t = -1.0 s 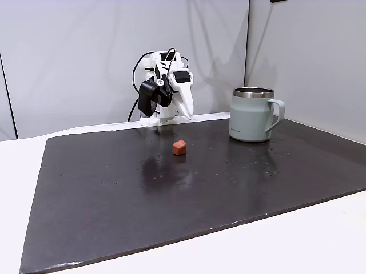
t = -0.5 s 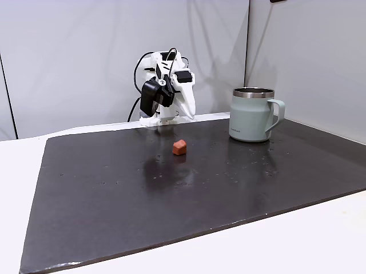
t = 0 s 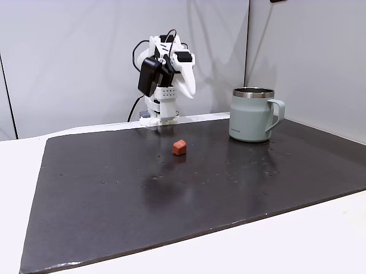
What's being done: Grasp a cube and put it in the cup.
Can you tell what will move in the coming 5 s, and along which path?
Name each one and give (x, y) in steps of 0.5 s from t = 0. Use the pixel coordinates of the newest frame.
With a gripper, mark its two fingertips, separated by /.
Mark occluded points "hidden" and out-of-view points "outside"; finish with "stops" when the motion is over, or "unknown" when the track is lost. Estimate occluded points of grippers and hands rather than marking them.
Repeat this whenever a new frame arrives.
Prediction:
small red cube: (180, 147) (180, 147) (180, 147) (180, 147) (180, 147) (180, 147) (180, 147) (180, 147) (180, 147) (178, 147) (179, 136)
gripper: (191, 98)/(191, 98) (175, 82)/(175, 82) (173, 95)/(173, 95) (181, 106)/(181, 106) (182, 108)/(182, 108) (174, 116)/(188, 119) (175, 131)/(188, 136) (174, 144)/(185, 150) (170, 153)/(179, 160) (175, 155)/(180, 158) (173, 148)/(176, 150)

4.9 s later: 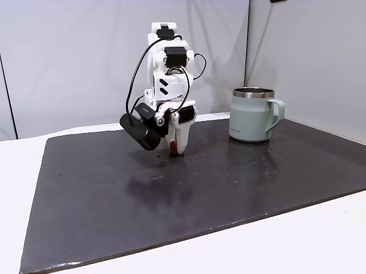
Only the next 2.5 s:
small red cube: (177, 147) (186, 94) (214, 71) (246, 68) (250, 74) hidden
gripper: (174, 153)/(177, 155) (181, 104)/(184, 104) (204, 77)/(207, 76) (247, 72)/(251, 71) (247, 80)/(252, 79) (247, 82)/(265, 79)

